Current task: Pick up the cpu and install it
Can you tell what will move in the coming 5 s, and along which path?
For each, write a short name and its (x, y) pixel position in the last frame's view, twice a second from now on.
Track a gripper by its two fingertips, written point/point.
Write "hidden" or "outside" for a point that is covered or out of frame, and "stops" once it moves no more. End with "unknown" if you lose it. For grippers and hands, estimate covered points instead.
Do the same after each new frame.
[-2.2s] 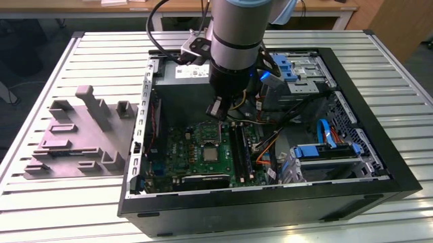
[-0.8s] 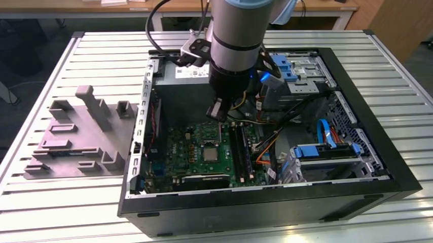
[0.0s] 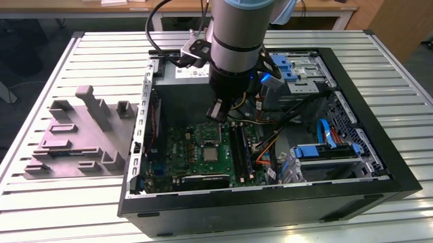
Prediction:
metal CPU socket load plate: (209, 134) (209, 134) (209, 135) (209, 135) (209, 140) (210, 145) (210, 150) (210, 155) stops
gripper: (224, 123)/(224, 123) (224, 123)/(224, 123) (224, 124)/(224, 125) (224, 126)/(224, 126) (224, 127)/(224, 128) (224, 129)/(224, 129) (225, 131)/(225, 132) (225, 133)/(225, 133) (225, 134)/(225, 134) stops

